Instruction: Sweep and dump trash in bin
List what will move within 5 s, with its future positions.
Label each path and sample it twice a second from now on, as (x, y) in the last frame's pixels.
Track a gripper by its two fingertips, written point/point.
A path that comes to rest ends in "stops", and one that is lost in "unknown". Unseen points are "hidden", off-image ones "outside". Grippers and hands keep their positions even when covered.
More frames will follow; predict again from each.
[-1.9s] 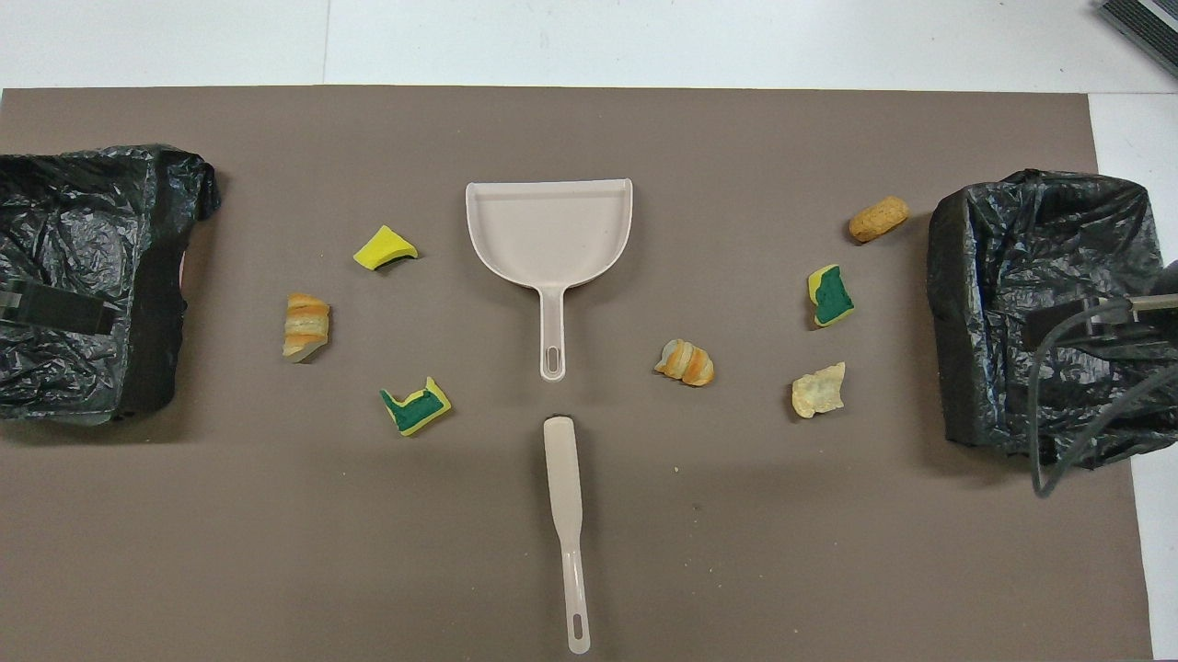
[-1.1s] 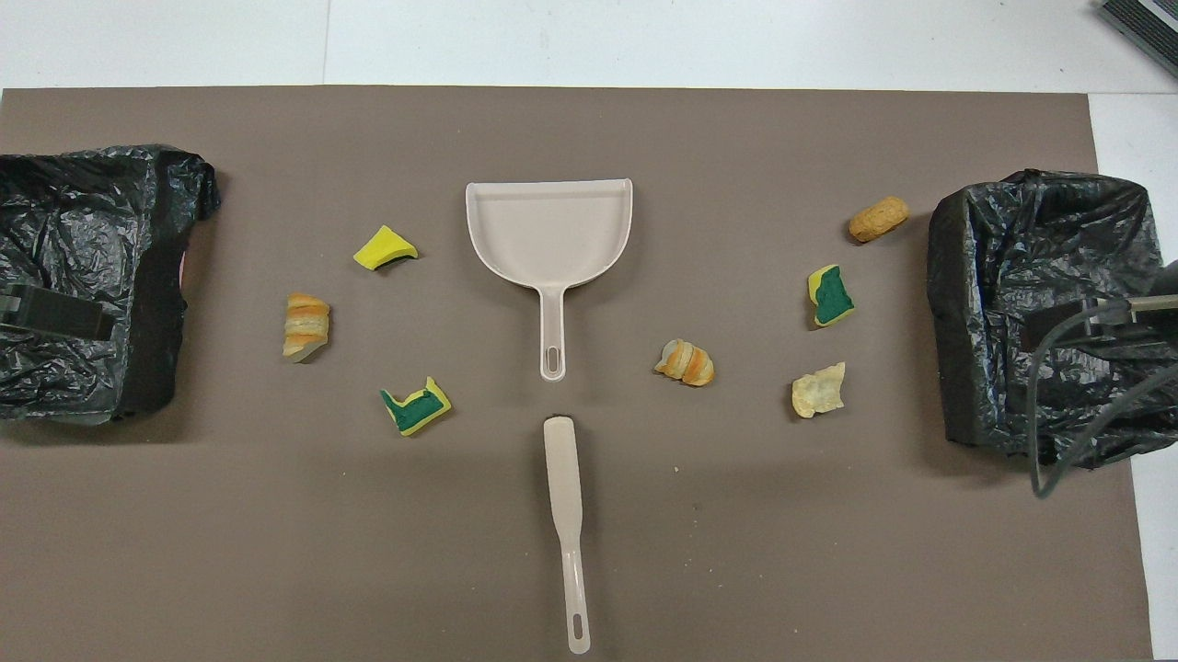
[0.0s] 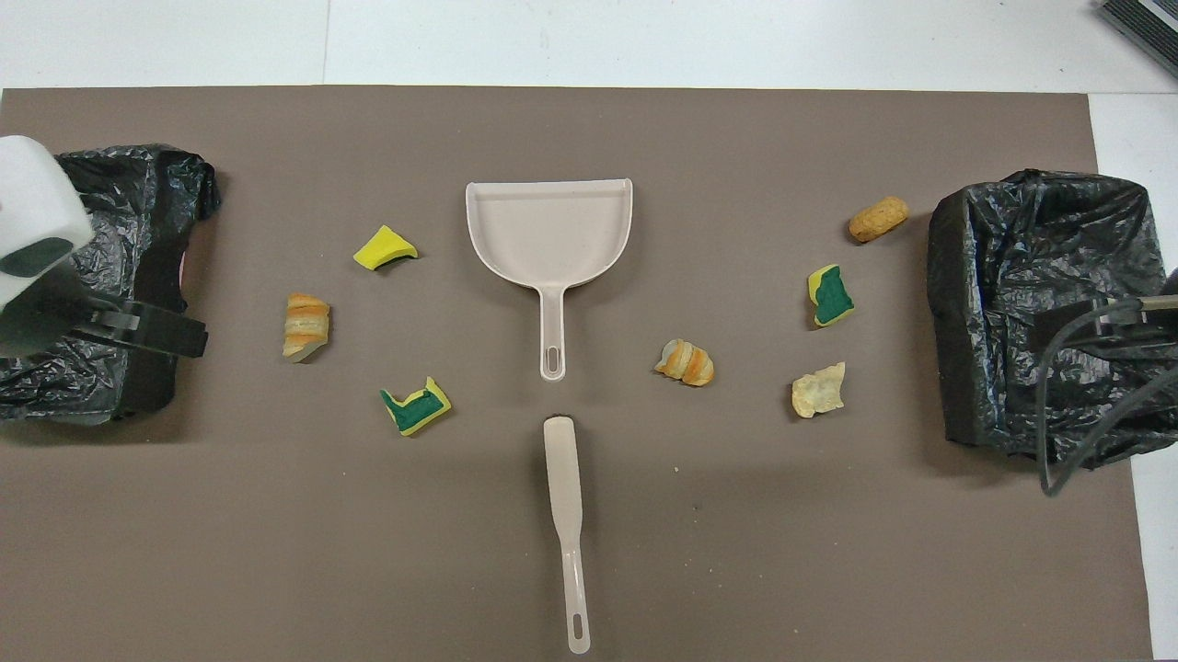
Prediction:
beige hand brush: (567, 522) (567, 522) (567, 522) (567, 522) (567, 522) (567, 522) (567, 522) (564, 518) (550, 500) (488, 470) (395, 420)
robot's left gripper: (241, 353)/(141, 334) (408, 426)/(315, 406) (517, 486)/(433, 469) (591, 536)/(517, 523) (599, 575)/(528, 563) (608, 591)/(537, 584) (604, 591)/(545, 590) (589, 592)/(561, 592) (574, 576)/(554, 575) (471, 539)/(452, 533) (372, 487)/(353, 481)
robot's right gripper: (1139, 344)/(1034, 347) (1134, 361)/(1030, 364) (1123, 360)/(1020, 365) (1044, 341)/(949, 353) (989, 312)/(898, 324) (944, 318)/(857, 332) (880, 322)/(795, 337) (867, 324)/(783, 340) (827, 327)/(744, 342) (769, 306)/(690, 319) (655, 334)/(584, 338)

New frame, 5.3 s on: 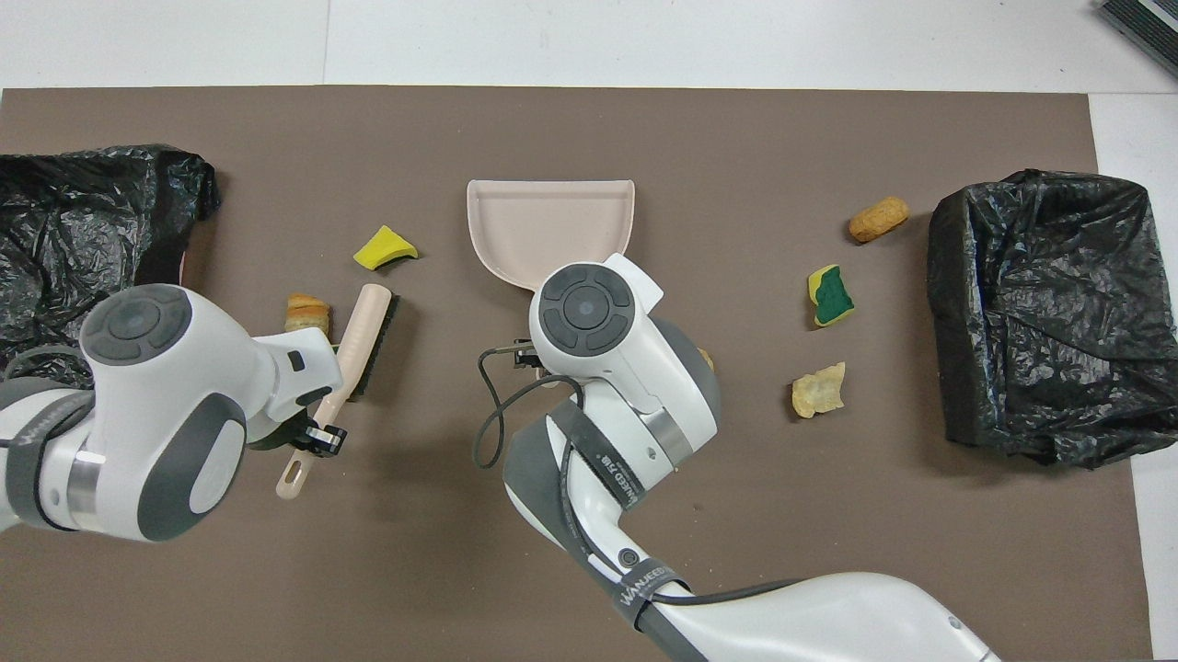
beige dustpan: (550, 245) (551, 245) (552, 245) (551, 245) (549, 246) (555, 263) (582, 298) (582, 318) (577, 343) (586, 357) (591, 366)
beige hand brush: (342, 383) (332, 318) (327, 255) (346, 226) (371, 205) (394, 278) (371, 337) (344, 369) (297, 373) (235, 370) (256, 383)
yellow sponge piece: (385, 248) (385, 248) (385, 248) (385, 248) (385, 248) (373, 262) (346, 296) hidden (341, 320) (341, 320) (350, 316)
robot's left gripper: (320, 444)/(301, 438) (300, 378)/(280, 373) (333, 310)/(314, 310) (392, 262)/(376, 269) (438, 276)/(424, 286) (432, 321)/(418, 332) (393, 386)/(376, 395) (372, 420)/(351, 428) (314, 422)/(292, 429) (241, 425)/(219, 429) (271, 444)/(250, 446)
robot's right gripper: (611, 353)/(543, 358) (597, 341)/(535, 346) (579, 334)/(535, 338) (577, 339)/(541, 342) (572, 340)/(549, 343) (617, 345)/(595, 355) (686, 346)/(672, 365) (690, 342)/(680, 364) (687, 345)/(682, 369) (696, 354)/(693, 377) (706, 354)/(705, 377)

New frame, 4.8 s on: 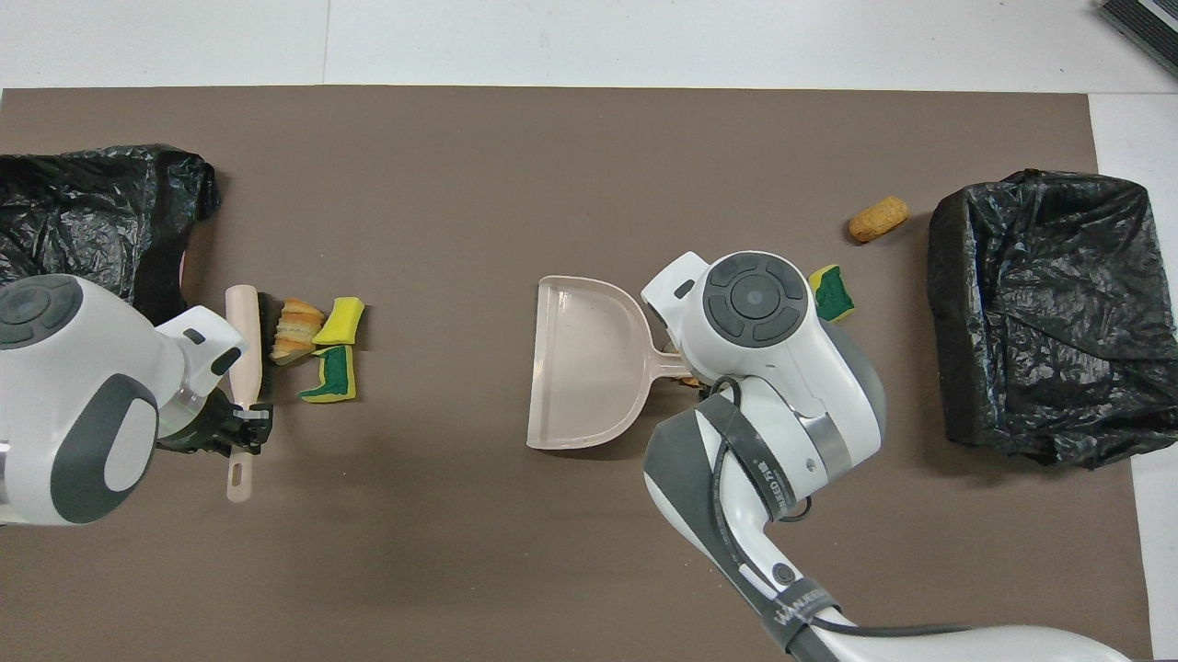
beige dustpan: (596, 364) (580, 372) (548, 384) (545, 384) (547, 384) (558, 382) (564, 381) (558, 379) (560, 368) (589, 342) (628, 316)
beige hand brush: (243, 383) (286, 383) (436, 407) (479, 424) (435, 323) (400, 289) (369, 277) (385, 319) (434, 386) (421, 406) (421, 433)
yellow sponge piece: (341, 320) (371, 308) (453, 291) (455, 291) (455, 291) (455, 291) (455, 291) (472, 299) (547, 330) (575, 302) (611, 275)
striped bread piece: (296, 329) (332, 327) (470, 345) (562, 378) (560, 384) (569, 384) (574, 383) (571, 381) (572, 370) (600, 345) (639, 320)
notched green and yellow sponge piece: (331, 375) (354, 376) (493, 395) (541, 436) (538, 438) (546, 435) (550, 434) (545, 431) (543, 422) (570, 397) (606, 373)
robot's left gripper: (254, 445)/(233, 448) (331, 447)/(310, 447) (447, 473)/(428, 472) (493, 479)/(472, 477) (421, 390)/(401, 384) (348, 329)/(331, 318) (331, 347)/(316, 335) (370, 406)/(357, 394) (406, 445)/(389, 433) (385, 450)/(363, 445) (426, 508)/(404, 507)
robot's right gripper: (708, 353)/(707, 377) (674, 365)/(674, 388) (658, 369)/(658, 392) (654, 366)/(655, 389) (659, 373)/(659, 396) (677, 375)/(675, 398) (676, 382)/(672, 405) (673, 382)/(669, 405) (666, 378)/(662, 400) (681, 357)/(676, 380) (765, 316)/(762, 340)

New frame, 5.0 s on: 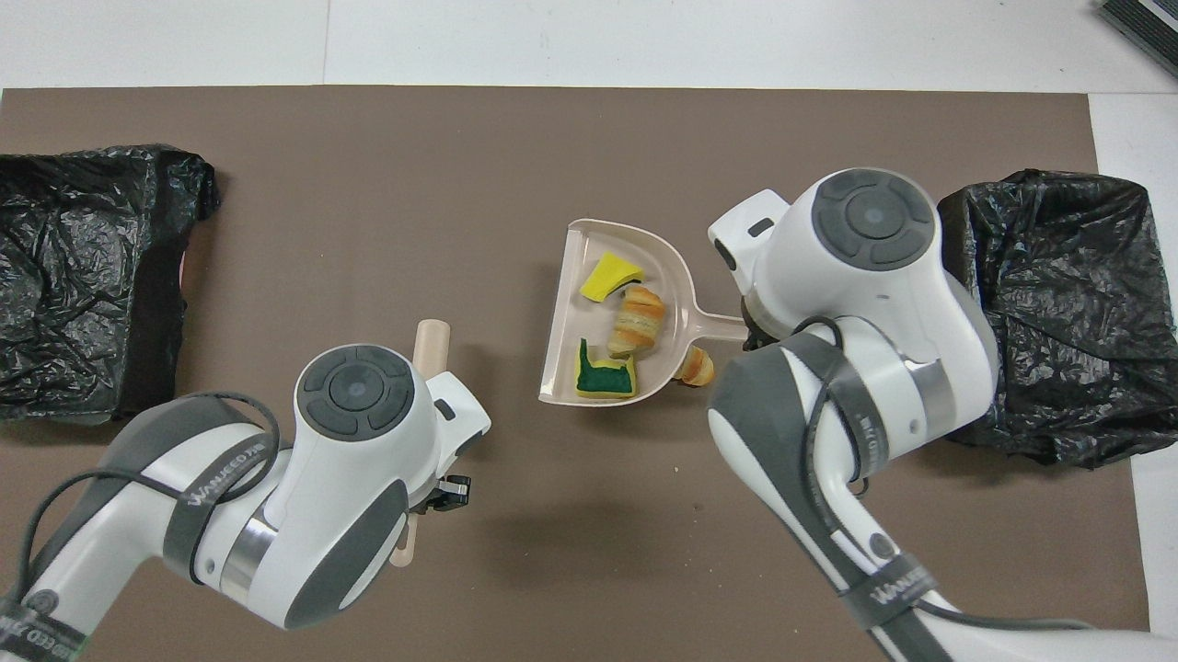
beige dustpan: (626, 316) (720, 298) (863, 280) (966, 299) (1091, 313) (1173, 311) (1172, 299) (1159, 291) (1079, 279) (980, 255) (893, 246)
beige hand brush: (420, 432) (463, 492) (484, 550) (495, 561) stops
yellow sponge piece: (609, 276) (689, 260) (823, 234) (919, 253) (1031, 270) (1075, 277) (1071, 276) hidden hidden (1082, 269) (1082, 269)
striped bread piece: (637, 320) (724, 302) (858, 285) (955, 303) (1069, 312) (1102, 315) (1041, 326) (1048, 324) hidden (1049, 324) (1049, 324)
notched green and yellow sponge piece: (604, 373) (695, 359) (823, 337) (926, 354) (1057, 367) (1101, 365) (1059, 391) (1060, 399) stops
robot's left gripper: (425, 507)/(403, 505) (479, 581)/(458, 579) (494, 624)/(473, 625) (505, 634)/(484, 635) (508, 637)/(487, 638) (513, 636)/(482, 637) (520, 545)/(447, 537) (447, 410)/(367, 397) (313, 338)/(219, 323) (181, 320)/(72, 302) (163, 299)/(54, 285)
robot's right gripper: (763, 316)/(760, 341) (890, 279)/(891, 305) (997, 273)/(998, 299) (1167, 300)/(1171, 327) outside outside outside outside outside (1123, 306)/(1105, 331) (941, 342)/(917, 355)

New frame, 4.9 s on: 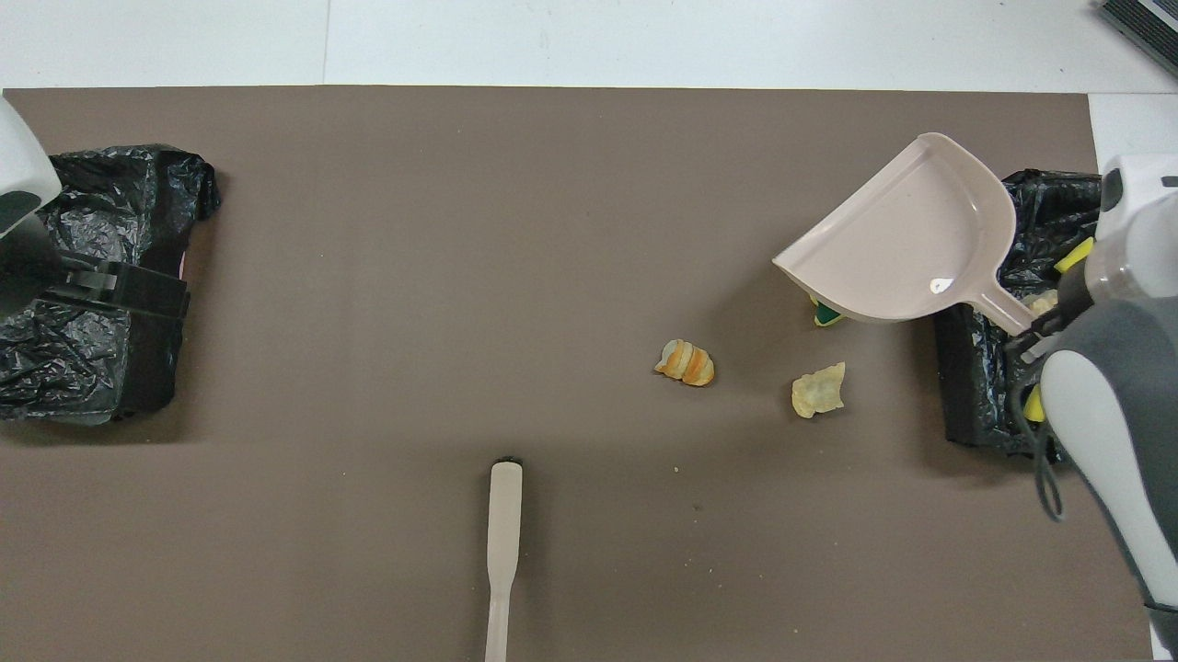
beige dustpan: (915, 245) (782, 252) (608, 273) (574, 265) stops
robot's left gripper: (169, 297)/(60, 283) (136, 312)/(26, 301) (131, 312)/(21, 300) (131, 313)/(21, 300) (131, 313)/(21, 300) (131, 313)/(21, 300) (132, 319)/(23, 306) (303, 326)/(208, 301) (510, 337)/(430, 318) (587, 335)/(516, 321) (607, 340)/(538, 327)
robot's right gripper: (975, 336)/(951, 351) (763, 362)/(738, 368) (631, 382)/(606, 384) (584, 359)/(561, 360) (606, 346)/(539, 345) (601, 397)/(524, 395) (575, 485)/(497, 484) (539, 576)/(465, 568) (541, 606)/(477, 596) (530, 621)/(478, 612) (530, 637)/(483, 632)

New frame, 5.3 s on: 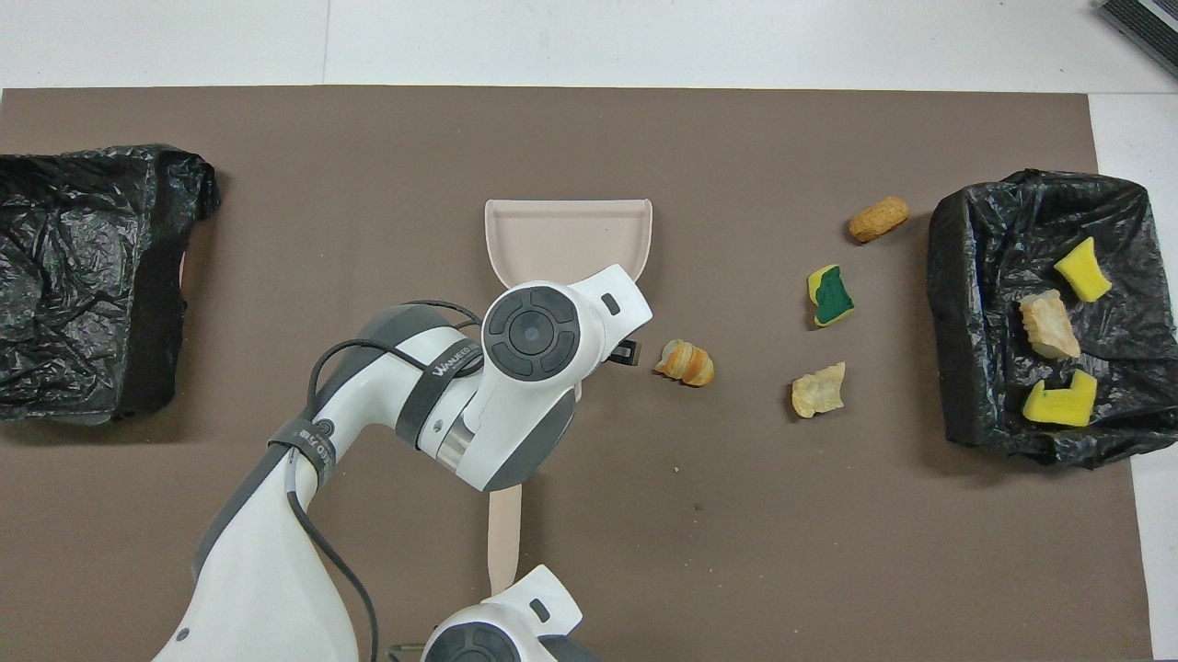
beige dustpan: (569, 263) (569, 263) (581, 256) (557, 233) (536, 254) (536, 328) (548, 352) (557, 362) (553, 371) stops
beige hand brush: (501, 568) (515, 579) (560, 570) (653, 525) (743, 461) (914, 326) (951, 267) (929, 266) (893, 280) (832, 300) (720, 336)
golden brown nugget: (878, 219) (878, 219) (878, 219) (878, 219) (878, 219) (878, 219) (878, 219) (873, 220) (849, 227) (786, 249) (670, 291)
robot's left gripper: (614, 348)/(547, 335) (593, 357)/(544, 348) (570, 342)/(547, 337) (499, 323)/(478, 309) (446, 331)/(433, 309) (439, 370)/(432, 346) (454, 394)/(447, 371) (460, 404)/(453, 381) (456, 415)/(448, 391) stops
robot's right gripper: (524, 638)/(487, 635) (525, 651)/(505, 650) (579, 643)/(558, 641) (692, 586)/(669, 580) (818, 483)/(795, 480) (947, 372)/(924, 374) (968, 312)/(946, 315) (950, 313)/(928, 316) (917, 322)/(898, 328) (826, 350)/(809, 357) (729, 398)/(712, 407)

